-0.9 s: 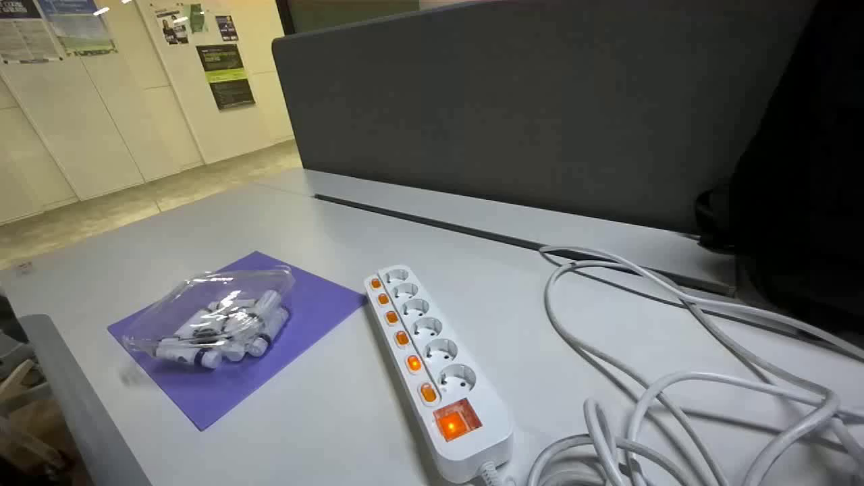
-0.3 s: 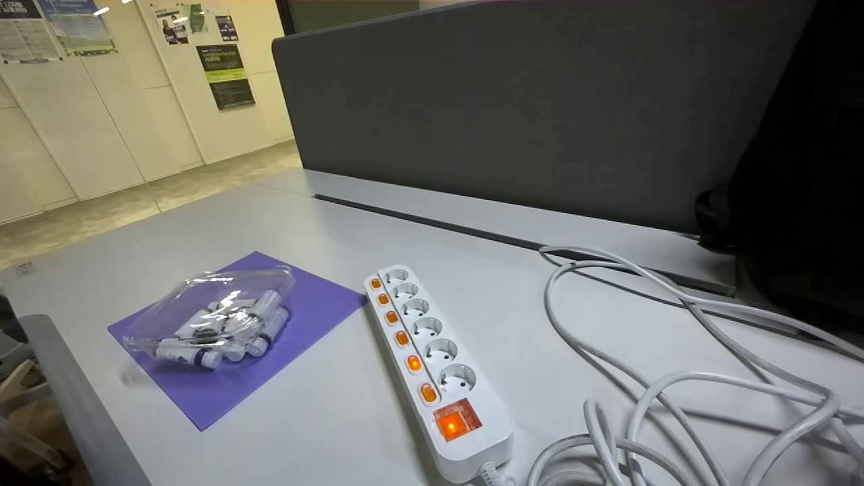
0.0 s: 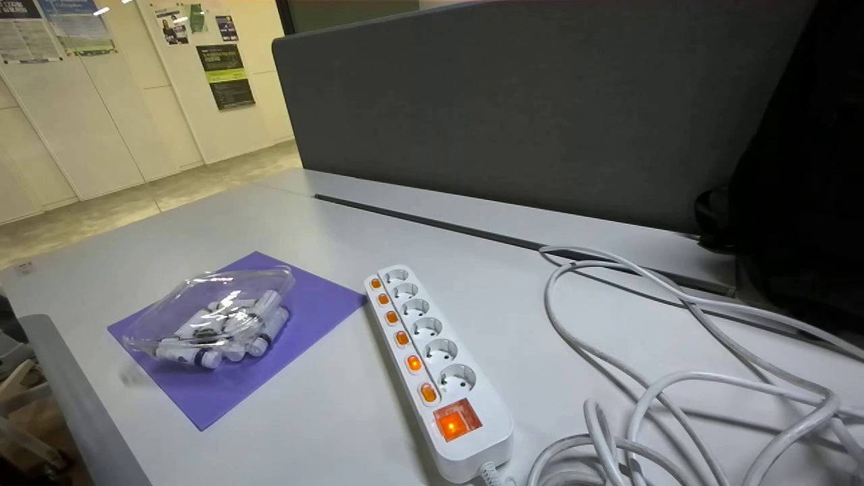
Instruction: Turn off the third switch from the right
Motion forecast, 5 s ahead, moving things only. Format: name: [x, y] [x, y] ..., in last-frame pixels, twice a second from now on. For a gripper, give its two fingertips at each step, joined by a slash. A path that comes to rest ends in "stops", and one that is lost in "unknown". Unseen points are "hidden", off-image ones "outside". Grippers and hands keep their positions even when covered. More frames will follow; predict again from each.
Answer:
black robot gripper: outside outside [239, 127]/[235, 124] [305, 205]/[301, 201] [371, 283]/[367, 277] [386, 302]/[382, 297] [395, 317]/[391, 312] [409, 343]/[406, 338] [418, 360]/[414, 354] stops

